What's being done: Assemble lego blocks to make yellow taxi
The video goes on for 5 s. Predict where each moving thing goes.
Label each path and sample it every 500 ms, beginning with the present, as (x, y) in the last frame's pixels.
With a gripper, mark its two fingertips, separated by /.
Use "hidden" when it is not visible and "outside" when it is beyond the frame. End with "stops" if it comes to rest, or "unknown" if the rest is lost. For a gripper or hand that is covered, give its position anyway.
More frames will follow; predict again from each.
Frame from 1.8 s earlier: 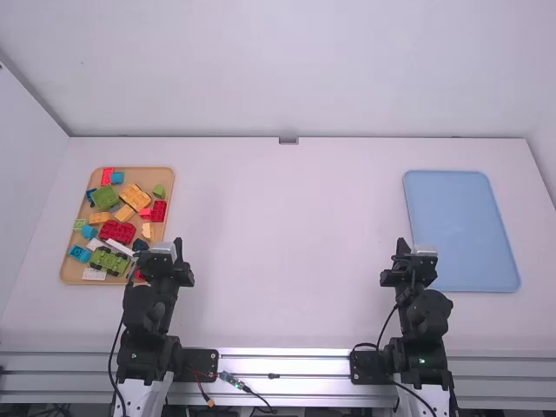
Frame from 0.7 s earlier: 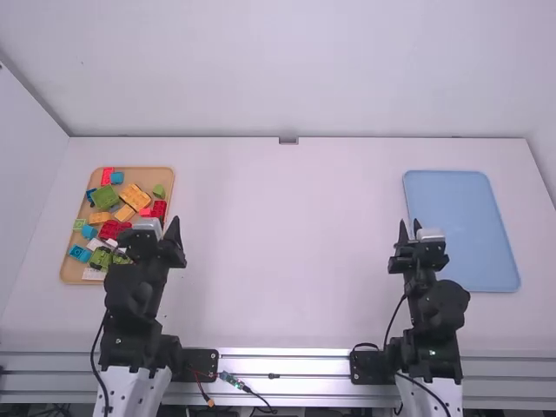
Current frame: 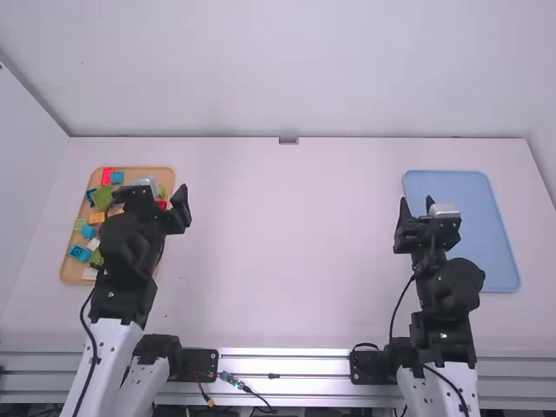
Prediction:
robot's left gripper: (154, 188)/(183, 186) (157, 188)/(193, 184) (153, 188)/(190, 180) (152, 187)/(188, 176) (122, 192)/(152, 169) (119, 180)/(148, 157) (105, 187)/(130, 162) (116, 195)/(140, 171) (117, 197)/(142, 173) (125, 205)/(148, 181) (131, 205)/(154, 182)
robot's right gripper: (403, 199)/(425, 197) (387, 173)/(423, 169) (370, 179)/(411, 175) (364, 177)/(403, 173) (360, 179)/(398, 175) stops

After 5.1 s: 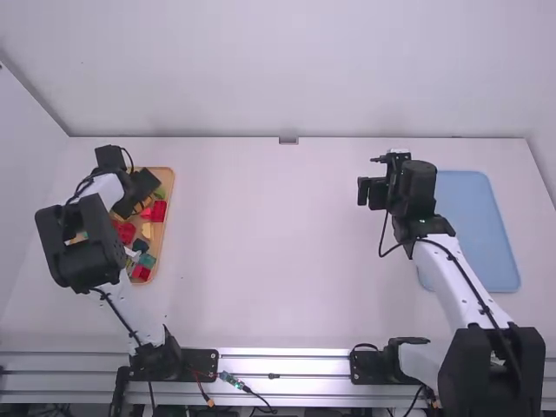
robot's left gripper: (131, 207)/(154, 184) (133, 206)/(150, 189) (131, 213)/(152, 189) (126, 210)/(147, 184) (119, 205)/(141, 179) (118, 200)/(140, 175) (127, 194)/(148, 168) (132, 209)/(152, 186) (134, 214)/(152, 191) (139, 208)/(148, 197) (138, 212)/(149, 198)

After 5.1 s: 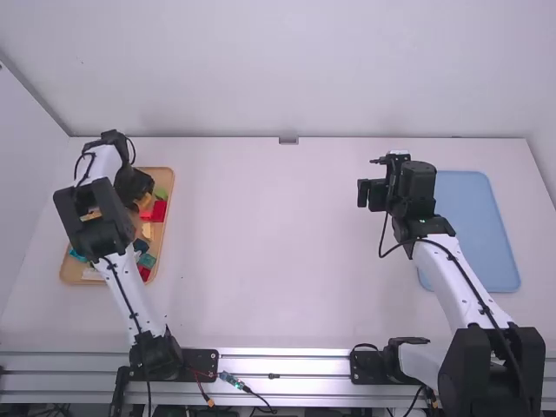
yellow wheeled lego car base: (136, 195) (154, 173) (208, 180) (252, 221) (271, 242) (274, 250) (275, 256) stops
robot's left gripper: (137, 210)/(148, 196) (135, 185)/(150, 173) (195, 174)/(215, 171) (238, 219)/(250, 233) (268, 245)/(268, 264) (266, 240)/(265, 272) (264, 212)/(266, 246) (166, 175)/(200, 185) (126, 221)/(160, 207) (132, 228)/(163, 219) (135, 227)/(164, 221)

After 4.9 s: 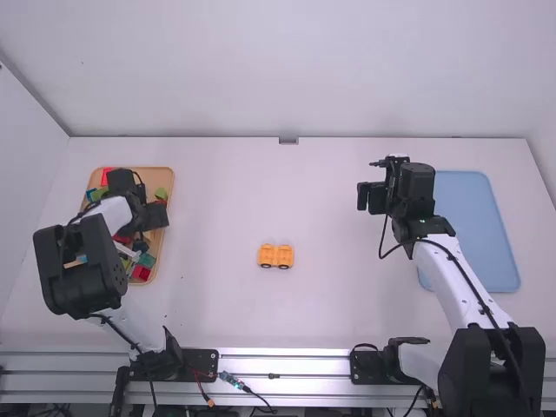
robot's left gripper: (135, 227)/(163, 220) (134, 225)/(164, 218) (137, 229)/(167, 222) (136, 232)/(167, 224) (134, 236)/(165, 227) (135, 228)/(161, 220) (136, 234)/(160, 226) (140, 235)/(159, 229) (144, 237)/(157, 233) stops

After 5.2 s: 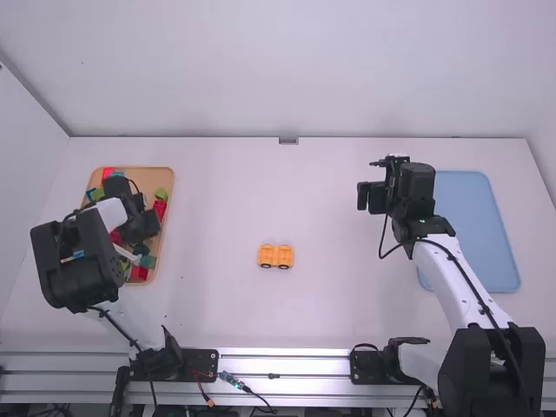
small yellow lego brick: hidden hidden hidden (218, 184) (247, 207) hidden hidden hidden hidden hidden hidden
robot's left gripper: (148, 234)/(156, 232) (147, 222)/(153, 220) (161, 195)/(166, 193) (217, 183)/(222, 187) (245, 206)/(248, 213) (266, 215)/(267, 223) (276, 216)/(278, 223) (277, 214)/(279, 222) (282, 216)/(284, 224) (282, 211)/(284, 219) (278, 194)/(289, 234)
robot's right gripper: (358, 185)/(395, 181) (358, 183)/(395, 179) (343, 177)/(377, 169) (323, 185)/(348, 174) (291, 212)/(308, 199) (281, 223)/(294, 209) (280, 224)/(291, 212) (276, 224)/(286, 214) (277, 223)/(285, 215) (279, 218)/(285, 213) (279, 219)/(284, 214)

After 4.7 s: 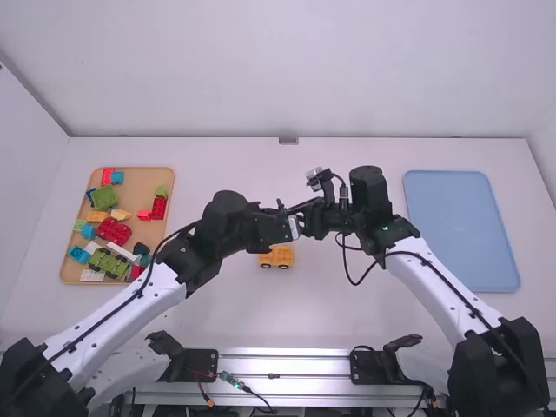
small yellow lego brick: hidden (289, 210) (303, 206) (316, 206) (311, 220) (300, 234) (296, 234) stops
robot's left gripper: (283, 211)/(285, 219) (276, 194)/(287, 234) (247, 186)/(269, 224) (243, 181)/(264, 217) (264, 200)/(273, 239) (281, 209)/(278, 247) (293, 210)/(292, 247) (292, 214)/(291, 244) (292, 217)/(292, 244) (292, 223)/(292, 243) (293, 227)/(292, 241)
robot's right gripper: (280, 217)/(286, 213) (280, 217)/(285, 213) (305, 204)/(312, 199) (315, 204)/(323, 196) (310, 231)/(316, 222) (301, 240)/(303, 228) (297, 240)/(298, 229) stops

